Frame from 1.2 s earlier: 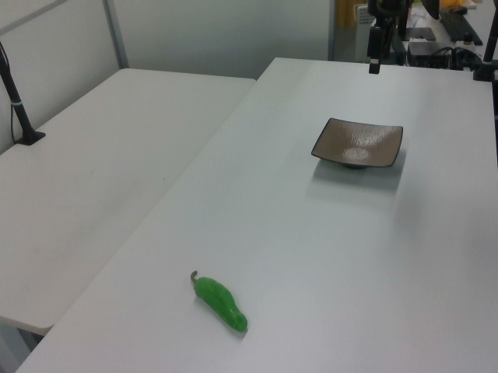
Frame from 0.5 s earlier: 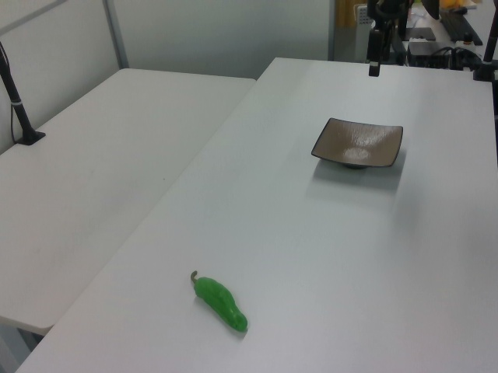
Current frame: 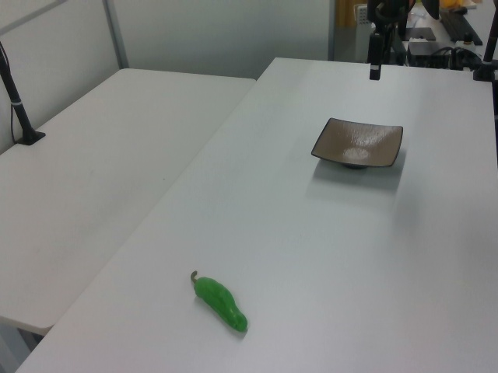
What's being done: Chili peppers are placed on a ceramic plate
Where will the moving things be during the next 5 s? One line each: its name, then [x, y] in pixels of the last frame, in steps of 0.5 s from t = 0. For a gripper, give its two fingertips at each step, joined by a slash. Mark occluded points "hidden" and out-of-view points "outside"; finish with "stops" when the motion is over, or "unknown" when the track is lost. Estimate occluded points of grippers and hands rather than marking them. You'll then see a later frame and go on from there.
green chili pepper: [220, 302] [220, 302] [220, 302] [220, 302] [220, 302] [220, 302] [220, 302] [220, 302] [218, 304] [211, 289] [227, 248]
gripper: [382, 64]/[373, 79] [372, 80]/[363, 94] [341, 107]/[326, 120] [301, 136]/[279, 144] [262, 176]/[236, 181] [241, 234]/[212, 239] [238, 276]/[209, 283] [235, 290]/[207, 299] [228, 300]/[208, 307] [219, 296]/[209, 299] [224, 240]/[215, 243]

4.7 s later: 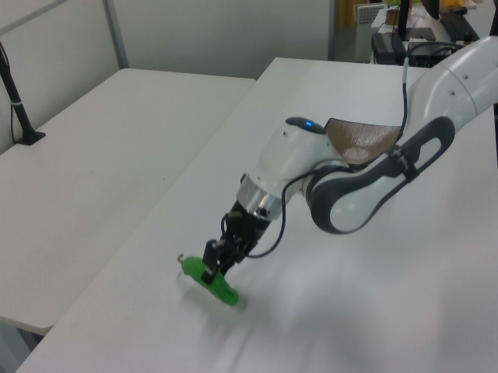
green chili pepper: [209, 279] [236, 233] [282, 189] [312, 152] [330, 133] [341, 147] [357, 142] stops
gripper: [216, 279]/[205, 282] [241, 229]/[234, 234] [292, 187]/[288, 195] [315, 144]/[312, 151] [334, 126]/[331, 133] [343, 121]/[338, 133] [344, 106]/[336, 123] [365, 66]/[354, 77] [362, 71]/[353, 81] [364, 80]/[358, 95] [374, 79]/[369, 96]

